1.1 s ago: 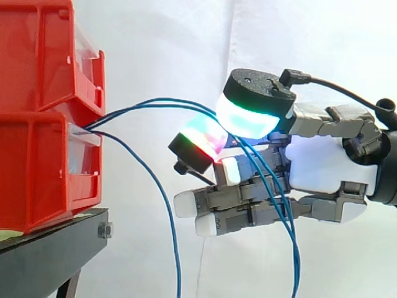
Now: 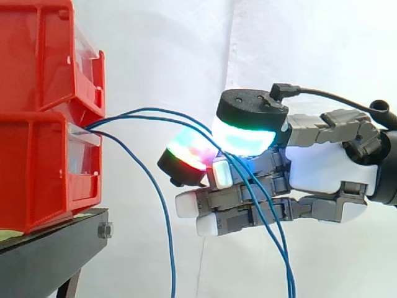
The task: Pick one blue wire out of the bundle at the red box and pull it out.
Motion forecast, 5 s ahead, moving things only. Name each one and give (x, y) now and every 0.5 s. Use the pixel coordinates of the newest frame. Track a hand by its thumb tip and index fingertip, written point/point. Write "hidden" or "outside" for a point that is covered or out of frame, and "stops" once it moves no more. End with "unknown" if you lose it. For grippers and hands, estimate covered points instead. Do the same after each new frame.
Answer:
blue wire: (223, 148) (217, 145) (228, 140) (243, 142) (245, 139) (248, 136) (250, 136) (253, 136) (256, 136) (259, 139) (277, 126)
blue wire with pale mark: (221, 151) (216, 150) (228, 149) (231, 146) (233, 146) (235, 147) (237, 148) (239, 150) (240, 152) (239, 158) (186, 184)
five-fingered robot hand: (231, 144)/(202, 139) (225, 145)/(205, 140) (227, 135)/(206, 137) (230, 128)/(209, 134) (230, 124)/(212, 132) (230, 119)/(215, 130) (228, 117)/(217, 129) (227, 115)/(218, 128) (227, 114)/(220, 129) (236, 118)/(230, 132) (251, 106)/(243, 122)

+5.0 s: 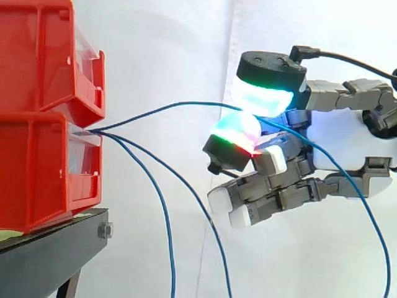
blue wire: (277, 126) (283, 106) (283, 101) (282, 97) stops
five-fingered robot hand: (251, 106)/(243, 122) (280, 97)/(273, 113) (280, 91)/(272, 107) (279, 88)/(272, 104) stops

